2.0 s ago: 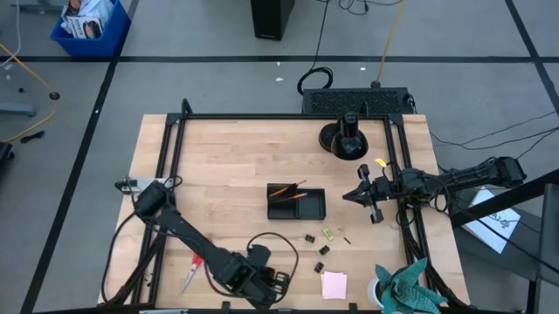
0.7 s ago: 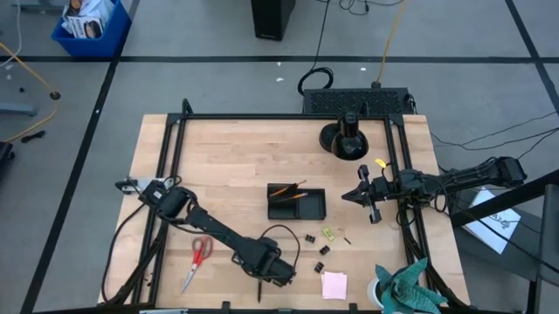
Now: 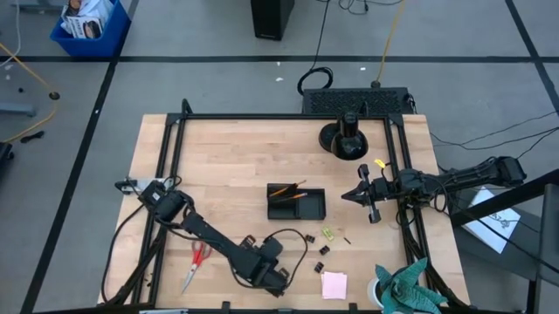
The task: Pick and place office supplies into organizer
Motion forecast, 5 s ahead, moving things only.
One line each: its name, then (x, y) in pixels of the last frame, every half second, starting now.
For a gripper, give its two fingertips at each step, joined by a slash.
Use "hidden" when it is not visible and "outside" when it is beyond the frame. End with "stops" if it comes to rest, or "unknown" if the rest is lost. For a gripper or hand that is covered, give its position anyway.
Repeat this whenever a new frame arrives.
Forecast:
black pen: hidden hidden hidden (262, 202) (283, 203) (292, 202) (297, 196) (287, 178) (278, 178) (279, 180) (280, 182)
robot's left gripper: (272, 254)/(273, 255) (290, 228)/(291, 229) (261, 199)/(262, 200) (265, 200)/(265, 200) (293, 203)/(293, 204) (301, 197)/(301, 199) (305, 198)/(305, 199) (297, 178)/(297, 178) (285, 178)/(285, 179) stops
robot's right gripper: (342, 197)/(342, 196) (343, 196)/(342, 196) (342, 197)/(342, 197) (342, 195)/(342, 194) (342, 195)/(342, 195) (341, 197)/(341, 197) (342, 203)/(342, 202) (346, 209)/(346, 208) (345, 204)/(345, 204) (342, 191)/(342, 190) (340, 183)/(340, 183)

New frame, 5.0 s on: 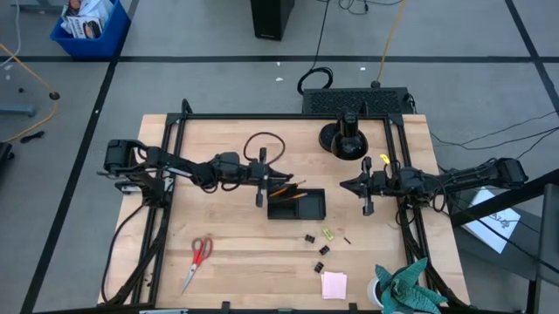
black pen: (280, 182) (282, 188) (284, 192) (283, 196) stops
robot's left gripper: (289, 179)/(289, 179) (289, 185)/(289, 186) (290, 189)/(290, 190) (289, 190)/(290, 199) (277, 204)/(276, 216) (250, 198)/(250, 199) (244, 194)/(244, 196) (244, 193)/(244, 195) (242, 182)/(243, 184) (243, 181)/(243, 184) (241, 172)/(241, 174)
robot's right gripper: (340, 183)/(340, 183) (341, 181)/(341, 181) (341, 181)/(341, 181) (340, 183)/(340, 182) (338, 186)/(338, 186) (332, 194)/(332, 194) (312, 229)/(312, 223) (300, 246)/(299, 235) (297, 246)/(296, 235) (297, 243)/(298, 232) (301, 245)/(303, 235)

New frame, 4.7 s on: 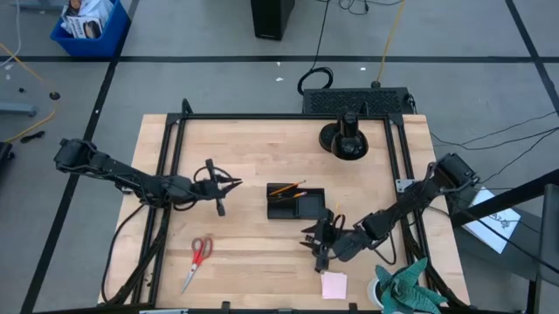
black binder clip: (310, 238) (310, 238) (310, 238) (310, 238) (309, 238) (303, 232) (295, 222) (286, 213) stops
robot's left gripper: (242, 180)/(243, 182) (240, 170)/(241, 172) stops
robot's right gripper: (299, 243)/(301, 233) (307, 247)/(308, 238) (308, 245)/(310, 236) (306, 246)/(308, 237) (306, 241)/(307, 238) (301, 243)/(302, 243) (284, 212)/(284, 212) (287, 209)/(287, 209) (285, 210)/(285, 210) (281, 207)/(281, 206) (281, 216)/(283, 210)

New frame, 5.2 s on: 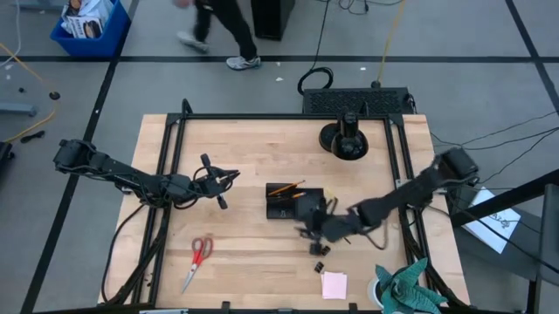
black binder clip: (325, 250) (326, 250) (327, 250) (325, 249) (307, 243) (290, 228) (282, 224) (280, 222) (282, 212) (275, 209) (277, 211)
robot's right gripper: (294, 229)/(294, 223) (321, 263)/(319, 257) (329, 257)/(327, 252) (330, 254)/(330, 250) (313, 243)/(313, 243) (288, 225)/(288, 225) (282, 222)/(282, 222) (282, 221)/(282, 221) (279, 209)/(279, 209) stops

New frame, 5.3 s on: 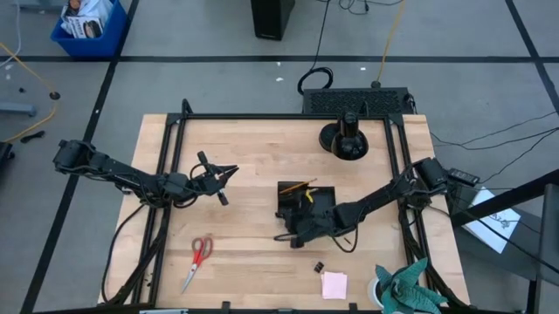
black binder clip: (279, 215) (288, 219) (292, 217) (296, 216) (298, 215) hidden (301, 213) stops
robot's right gripper: (280, 216)/(280, 216) (284, 216)/(284, 216) (295, 213)/(295, 213) (297, 208)/(297, 208) (296, 210)/(297, 207) (292, 216)/(293, 210) (310, 262)/(309, 256) (313, 268)/(311, 261) (316, 266)/(314, 259) (315, 269)/(312, 263) (316, 272)/(315, 270)

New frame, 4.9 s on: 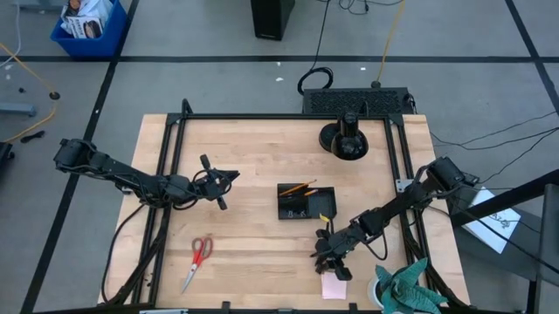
black binder clip: (319, 267) (305, 255) (300, 240) (296, 224) (292, 210) stops
robot's left gripper: (239, 172)/(240, 174) (239, 172)/(240, 174) (239, 172)/(240, 174) (240, 173)/(241, 176) (241, 179)/(241, 182) (240, 179)/(241, 181) (235, 166)/(236, 168) (232, 177)/(233, 179) (235, 198)/(236, 200) (212, 227)/(214, 228) (199, 248)/(201, 248)
robot's right gripper: (316, 273)/(314, 268) (304, 261)/(304, 261) (286, 224)/(286, 224) (286, 213)/(286, 213) (285, 216)/(285, 212) (291, 228)/(292, 222) (314, 215)/(314, 215) (329, 196)/(329, 196) stops

